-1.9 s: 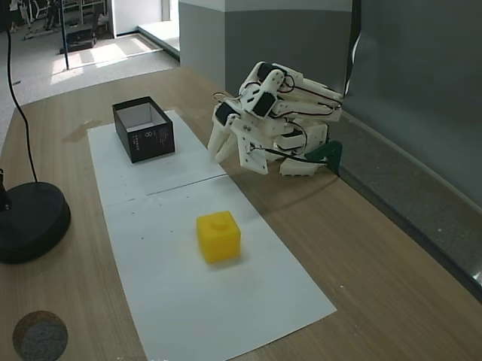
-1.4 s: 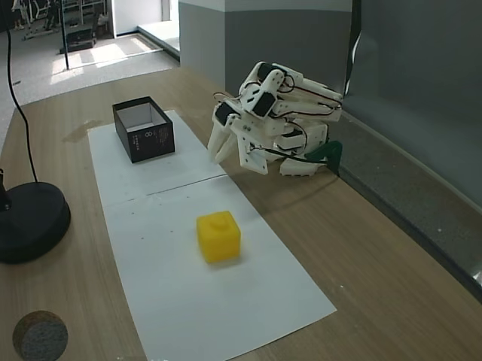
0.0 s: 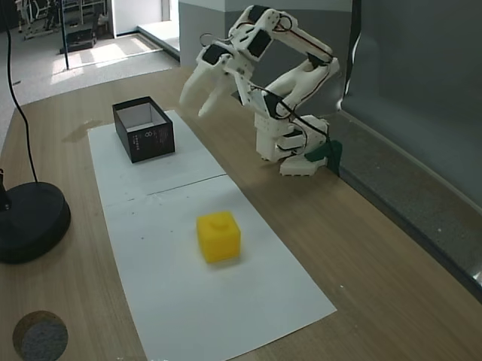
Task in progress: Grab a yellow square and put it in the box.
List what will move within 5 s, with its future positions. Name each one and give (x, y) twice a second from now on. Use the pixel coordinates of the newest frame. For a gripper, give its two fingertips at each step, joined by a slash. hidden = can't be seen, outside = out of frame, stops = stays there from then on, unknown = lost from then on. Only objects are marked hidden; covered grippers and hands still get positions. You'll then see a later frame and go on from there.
yellow cube: (218, 237) (218, 237) (218, 237) (218, 237) (218, 237) (218, 237) (218, 237) (214, 224) (208, 220) (200, 220) (175, 191)
gripper: (197, 117)/(182, 109) (228, 129)/(208, 131) (246, 143)/(229, 157) (259, 167)/(249, 188) (228, 190)/(197, 220) (238, 209)/(210, 250) (239, 216)/(214, 255) (236, 220)/(232, 226) (236, 218)/(215, 251) (207, 207)/(172, 240) (211, 208)/(178, 243)

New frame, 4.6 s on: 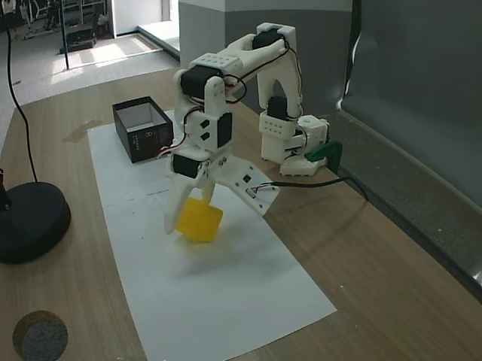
yellow cube: (199, 220) (169, 184) (139, 149) (127, 119) (141, 96) (143, 115) (142, 129) stops
gripper: (205, 205)/(169, 238) (212, 210)/(185, 240) (190, 202)/(177, 212) (130, 101)/(116, 98) (148, 105)/(136, 102) (146, 111)/(121, 105) (129, 82)/(128, 82) (180, 87)/(180, 87) (195, 117)/(195, 117) (198, 142)/(198, 142) (214, 168)/(214, 168)

